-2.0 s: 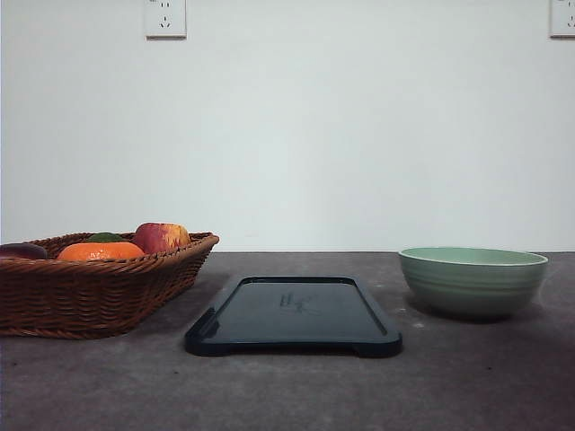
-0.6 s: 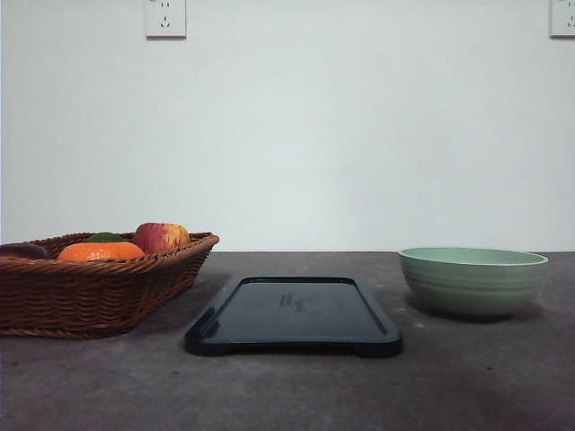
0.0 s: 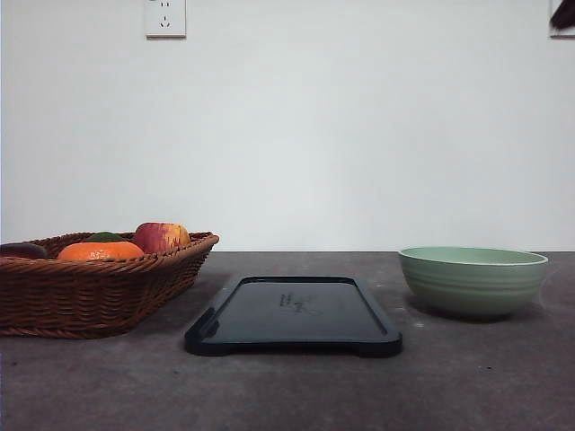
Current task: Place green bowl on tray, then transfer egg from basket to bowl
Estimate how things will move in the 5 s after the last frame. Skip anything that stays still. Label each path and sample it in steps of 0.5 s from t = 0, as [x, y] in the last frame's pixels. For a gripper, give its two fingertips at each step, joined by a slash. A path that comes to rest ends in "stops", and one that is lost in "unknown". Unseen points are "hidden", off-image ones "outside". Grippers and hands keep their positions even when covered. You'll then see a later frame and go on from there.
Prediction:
green ribbed bowl: [473, 282] [473, 282] [473, 282] [473, 282] [473, 282] [473, 282] [473, 282] [425, 263] [360, 238] [295, 212] [290, 242]
robot's left gripper: outside outside/[2, 9] outside/[9, 6] outside/[10, 5] outside/[10, 4] outside/[10, 4] outside/[11, 4] outside/[11, 4] outside/[11, 4] outside/[13, 12] outside/[16, 19]
robot's right gripper: [552, 23]/[553, 23] [527, 56]/[562, 72] [534, 60]/[571, 76] [539, 121]/outside [515, 200]/[559, 209] [504, 250]/[546, 258] [526, 288]/[532, 289] [542, 279]/[542, 279] [447, 212]/[447, 212] [344, 217]/[344, 217] [334, 256]/[334, 256]

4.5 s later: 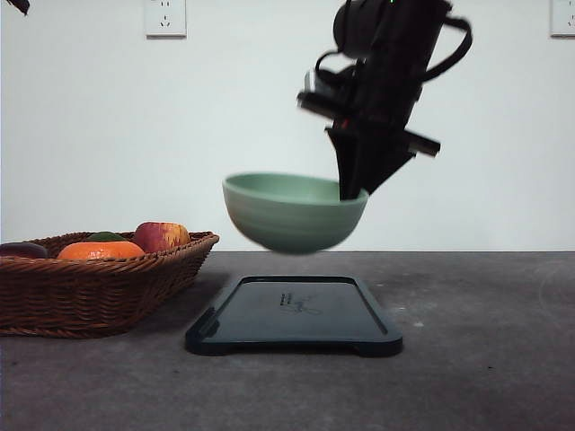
green ribbed bowl: [295, 212] [290, 244] [285, 274] stops
robot's left gripper: outside/[13, 12] outside/[16, 19] outside/[15, 21] outside/[15, 21] outside/[11, 29] outside/[38, 72] [61, 156]/[105, 143] [82, 235]/[124, 229] [89, 265]/[130, 262] [94, 271]/[134, 268] [101, 279]/[124, 278]
robot's right gripper: [344, 217]/[344, 217] [334, 256]/[334, 256] [324, 270]/[345, 274] [321, 167]/[342, 171] [367, 173]/[389, 177] [461, 165]/[485, 170] [466, 165]/[491, 171] stops

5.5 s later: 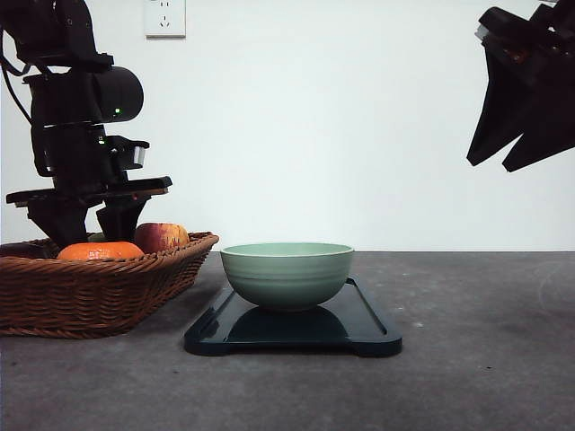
brown egg: hidden hidden [185, 129] [238, 114] [273, 194] [282, 256] hidden hidden hidden hidden hidden
robot's left gripper: [108, 279]/[117, 278] [109, 246]/[117, 245] [149, 151]/[157, 148] [250, 111]/[258, 106] [281, 195]/[289, 191] [288, 269]/[297, 266] [294, 283]/[305, 280] [289, 279]/[322, 268] [302, 233]/[336, 220] [254, 64]/[285, 48] [131, 70]/[166, 55]

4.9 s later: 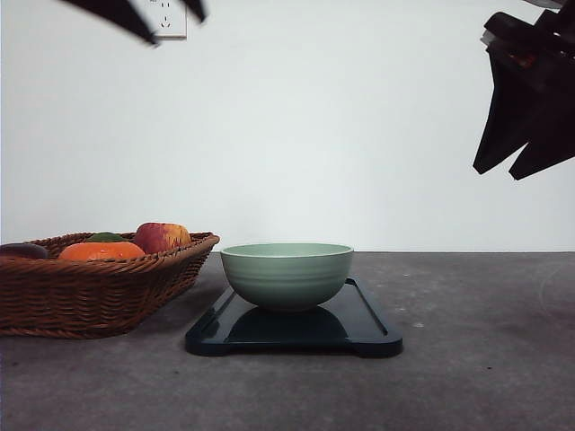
robot's left gripper: [162, 44]/[195, 28] [20, 133]/[60, 119] outside/[1, 95] outside outside outside outside stops
robot's right gripper: [473, 173]/[499, 179] [473, 173]/[499, 179] [450, 123]/[475, 129] [477, 102]/[478, 102] [473, 93]/[475, 93] [473, 93]/[475, 94] [474, 93]/[476, 94] [474, 93]/[476, 94] [560, 90]/[561, 90] outside outside

